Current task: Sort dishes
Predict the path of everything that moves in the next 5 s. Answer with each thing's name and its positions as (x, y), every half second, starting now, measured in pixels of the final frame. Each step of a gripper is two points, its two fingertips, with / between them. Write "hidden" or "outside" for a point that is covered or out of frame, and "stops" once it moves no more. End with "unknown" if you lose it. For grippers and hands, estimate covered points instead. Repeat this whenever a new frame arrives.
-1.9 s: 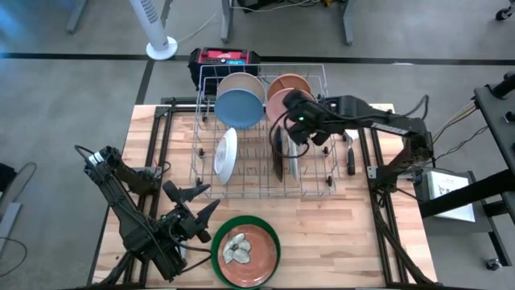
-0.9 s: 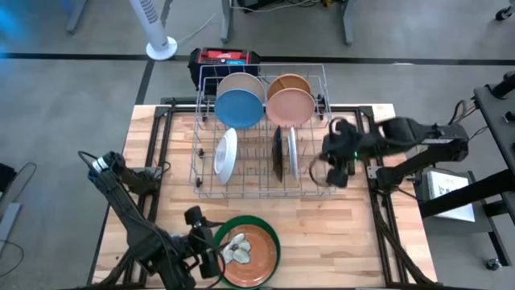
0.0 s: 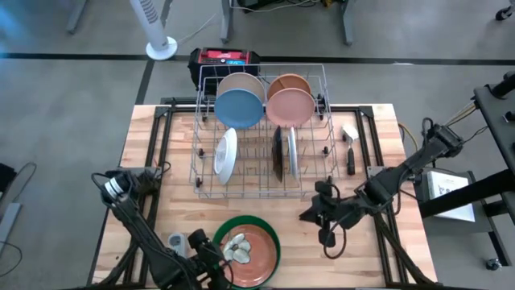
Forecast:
robot's right gripper: (301, 218)/(300, 216) (294, 231)/(293, 230) (283, 249)/(282, 247) (269, 251)/(269, 244) (266, 250)/(269, 236) (269, 249)/(271, 232) (270, 246)/(274, 230) (271, 245)/(275, 231) (274, 249)/(279, 236) stops

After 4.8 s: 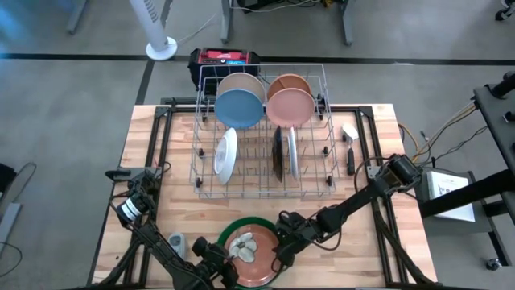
brown plate with white flower: (252, 255) (252, 255) (252, 255) (252, 255) (253, 254) (258, 252) (263, 251) stops
green plate: (252, 254) (252, 253) (251, 252) (251, 252) (251, 251) (257, 250) stops
robot's left gripper: (224, 248)/(233, 257) (226, 247)/(235, 256) (228, 247)/(236, 256) (225, 250)/(234, 259) (228, 248)/(236, 257) (231, 245)/(240, 255) (235, 245)/(240, 251) (233, 248)/(238, 252) (233, 248)/(239, 251) (233, 244)/(243, 249) (236, 242)/(246, 247)
robot's right gripper: (274, 252)/(279, 239) (273, 241)/(276, 235) (274, 232)/(274, 232) (274, 232)/(274, 232) (274, 232)/(274, 232) (275, 232)/(275, 232) (272, 233)/(272, 232) (275, 243)/(276, 239) stops

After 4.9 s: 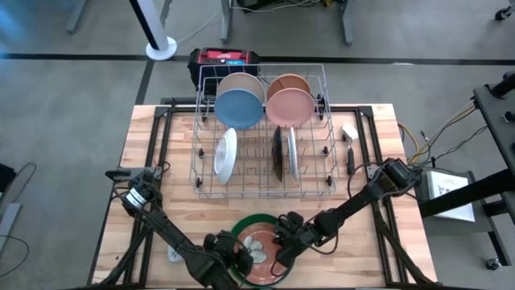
robot's left gripper: (236, 242)/(246, 248) (238, 241)/(247, 247) (240, 239)/(248, 244) (240, 237)/(245, 240) (240, 237)/(244, 238) (241, 235)/(244, 237) (238, 238)/(242, 240) (239, 244)/(242, 246) (240, 245)/(244, 247) (242, 243)/(245, 245) (244, 242)/(247, 244)
robot's right gripper: (275, 240)/(275, 240) (272, 240)/(272, 240) (269, 239)/(269, 239) (268, 238)/(268, 238) (267, 238)/(267, 238) (267, 240)/(267, 239) (276, 238)/(277, 234) (284, 235)/(288, 227) (282, 239)/(288, 228) (279, 237)/(284, 228) (280, 230)/(283, 226)

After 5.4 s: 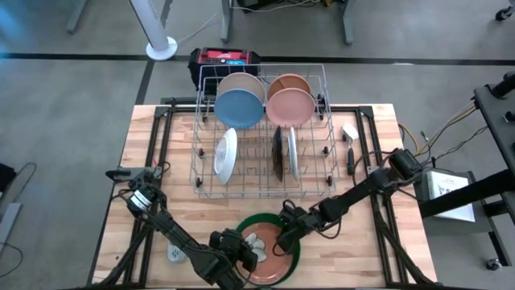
brown plate with white flower: (265, 253) (265, 253) (262, 253) (262, 253) (264, 253) (266, 253) (270, 253) (273, 252) (273, 249) (272, 245) (271, 241)
robot's left gripper: (244, 240)/(247, 242) (247, 239)/(250, 240) (249, 238)/(253, 240) (248, 237)/(252, 239) (238, 230)/(242, 233) (234, 233)/(237, 235) (235, 239)/(238, 241) (238, 239)/(241, 242) (237, 240)/(241, 242) (240, 237)/(243, 240) (241, 234)/(244, 238)
robot's right gripper: (277, 237)/(280, 232) (274, 235)/(276, 232) (273, 234)/(273, 233) (273, 233)/(273, 233) (275, 235)/(275, 234) (276, 236)/(276, 235) (279, 236)/(279, 235) (282, 231)/(282, 231) (281, 226)/(281, 226) stops

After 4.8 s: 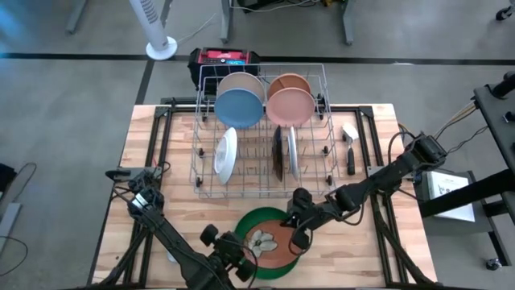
brown plate with white flower: (272, 244) (270, 236) (269, 239) (267, 242) (268, 246) (269, 250) (270, 252) (270, 250) (272, 246) (279, 237) (283, 227)
robot's left gripper: (239, 237)/(243, 240) (245, 232)/(248, 236) (247, 232)/(251, 239) (245, 233)/(250, 242) (237, 241)/(245, 259) (235, 255)/(244, 274) (241, 252)/(252, 270) (249, 255)/(251, 259) (254, 249)/(255, 250) (256, 245)/(257, 246) (259, 231)/(260, 232)
robot's right gripper: (281, 223)/(281, 223) (281, 217)/(281, 217) (285, 221)/(285, 221) (287, 226)/(287, 226) (289, 230)/(289, 230) (288, 232)/(288, 232) (287, 241)/(287, 241) (285, 238)/(285, 237) (286, 235)/(286, 231) (292, 229)/(292, 216) (300, 216)/(301, 201)

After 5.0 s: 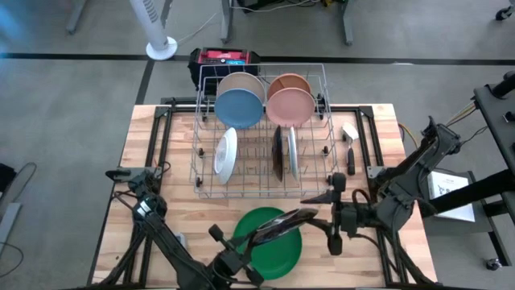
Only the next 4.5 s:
brown plate with white flower: (283, 227) (277, 214) (271, 208) (255, 172) (237, 143) (230, 126) (233, 121) (236, 121) (240, 121) (244, 126)
robot's left gripper: (259, 231)/(260, 232) (254, 219)/(254, 219) (247, 211)/(248, 211) (240, 184)/(240, 185) (208, 143)/(209, 144) (208, 128)/(209, 129) (212, 125)/(213, 126) (217, 124)/(218, 124) (220, 126)/(221, 127) (223, 130)/(224, 130)
robot's right gripper: (300, 216)/(301, 201) (304, 201)/(307, 186) (314, 189)/(317, 173) (310, 168)/(313, 154) (294, 125)/(296, 112) (285, 107)/(285, 94) (271, 97)/(268, 84) (267, 97)/(264, 84) (266, 99)/(262, 86) (260, 103)/(256, 91)

